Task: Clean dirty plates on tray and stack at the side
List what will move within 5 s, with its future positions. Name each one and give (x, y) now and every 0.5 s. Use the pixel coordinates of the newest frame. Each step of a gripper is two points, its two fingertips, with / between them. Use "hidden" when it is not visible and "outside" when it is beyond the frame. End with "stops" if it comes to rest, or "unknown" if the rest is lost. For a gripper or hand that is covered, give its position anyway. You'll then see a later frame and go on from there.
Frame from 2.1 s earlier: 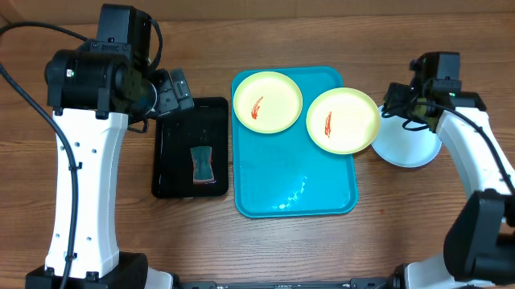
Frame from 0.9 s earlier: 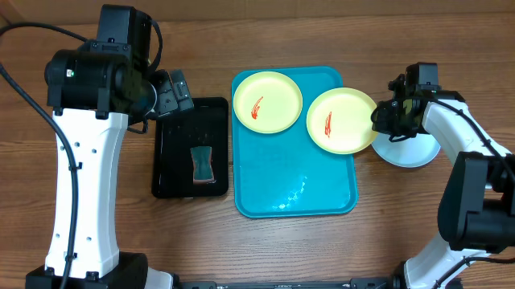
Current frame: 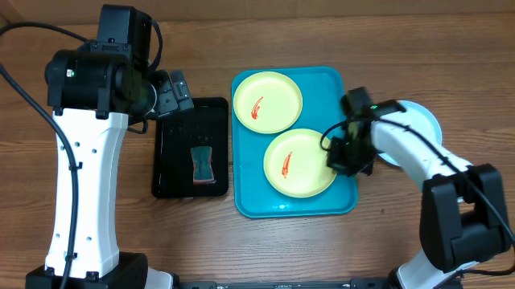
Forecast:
green and orange sponge: (202, 165) (202, 165) (202, 165) (201, 164) (198, 159) (194, 147) (195, 144) (211, 135) (276, 156) (284, 160) (296, 170)
left gripper: (145, 120)/(145, 90) (146, 128)/(146, 98) (183, 150)/(172, 137) (211, 166)/(192, 167) (204, 158)/(192, 159) (199, 145)/(189, 146) (200, 143)/(190, 144) (216, 134)/(205, 135) (280, 157)/(271, 157) (288, 163)/(278, 163) (301, 172)/(291, 171)
right gripper: (327, 161)/(332, 167) (339, 140)/(344, 149) (345, 141)/(350, 151) (352, 144)/(356, 153) (360, 148)/(365, 156) (352, 161)/(357, 169) (325, 165)/(332, 173) (327, 169)/(332, 175) stops

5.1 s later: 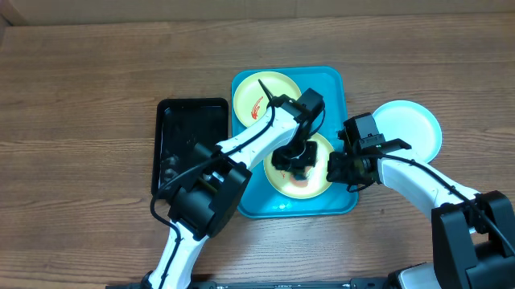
green and orange sponge: (299, 172) (276, 158) (284, 158) (292, 157) (300, 157) (286, 166) (278, 159) (291, 152) (300, 153) (286, 153) (290, 156)
left gripper: (304, 174)/(295, 173) (279, 160)/(270, 158) (288, 159)/(278, 158) (296, 158)/(287, 158) (305, 157)/(295, 157) (289, 168)/(279, 166) (282, 161)/(272, 160) (296, 153)/(286, 153) (305, 154)/(295, 155) (290, 155)/(280, 155) (294, 157)/(285, 156)

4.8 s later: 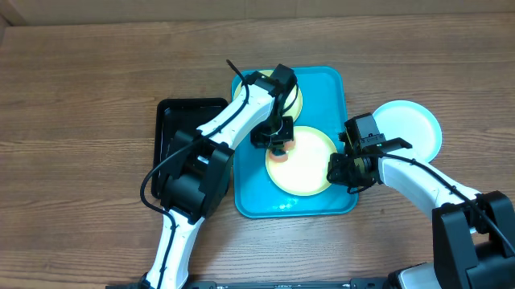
yellow plate: (302, 161) (303, 162) (301, 164) (301, 165) (301, 165) (301, 166) (300, 167) stops
green and orange sponge: (279, 150) (306, 164) (291, 159) (291, 160) (291, 160) (291, 161) (290, 160) (288, 161) (299, 161) (286, 173) (296, 174)
left gripper: (283, 152)/(274, 151) (311, 165)/(301, 165) (293, 162)/(283, 159) (293, 164)/(284, 159) (294, 164)/(285, 159) (295, 165)/(286, 160) (293, 164)/(285, 160) (291, 165)/(282, 161) (303, 164)/(294, 161) (290, 176)/(280, 172) (300, 177)/(291, 173)

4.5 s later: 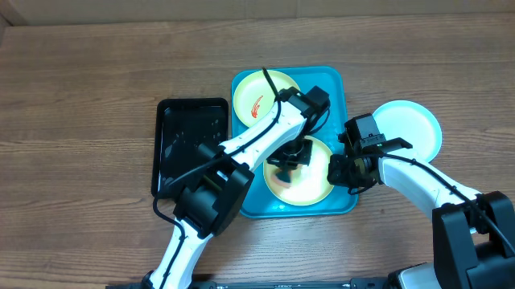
green and orange sponge: (286, 173) (296, 174) (305, 176) (301, 172) (293, 166) (295, 164) (302, 187) (287, 175) (287, 142) (257, 144) (228, 145)
left gripper: (290, 176)/(280, 172) (300, 177)/(291, 173) (311, 177)/(301, 175) (307, 173)/(297, 171) (299, 169)/(289, 165) (300, 165)/(291, 162) (307, 189)/(298, 186) (292, 177)/(282, 174) (292, 142)/(282, 140) (262, 142)/(252, 141) (233, 143)/(223, 142)

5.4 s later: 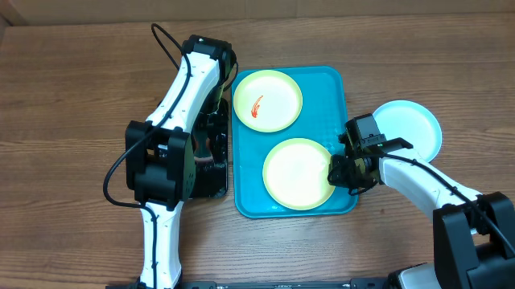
yellow plate: (299, 174) (301, 176) (302, 177) (270, 140) (221, 135) (203, 120) (184, 117) (187, 115) (186, 115) (190, 119) (298, 89)
left gripper: (209, 144)/(197, 144) (182, 167)/(168, 162) (155, 190)/(139, 181) (105, 209)/(89, 202) (98, 211)/(81, 217) stops
right gripper: (328, 172)/(332, 178) (329, 172)/(334, 178) (331, 172)/(335, 178) (301, 132)/(306, 139) (243, 128)/(249, 134) (212, 133)/(216, 139) (190, 127)/(193, 132) (189, 123)/(193, 128) (189, 123)/(193, 129) (200, 127)/(204, 133) (317, 106)/(322, 112)

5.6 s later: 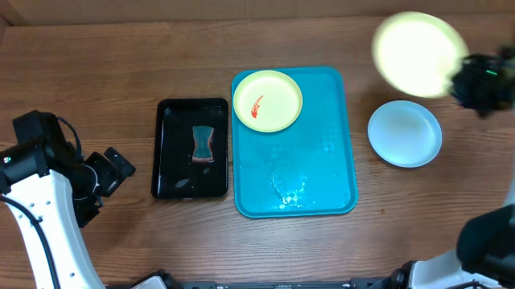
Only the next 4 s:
yellow plate: (420, 55) (415, 81) (410, 107) (405, 133) stops
yellow plate: (267, 100) (267, 100) (267, 100) (267, 100) (269, 102) (271, 103) (272, 113) (292, 143) (290, 149)
right gripper: (451, 82)/(456, 88) (420, 83)/(425, 92) (389, 85)/(395, 95) (359, 87)/(364, 99) (337, 94)/(342, 104) (315, 101)/(320, 109) (298, 108)/(303, 114) (317, 135)/(323, 140) (313, 157)/(318, 163)

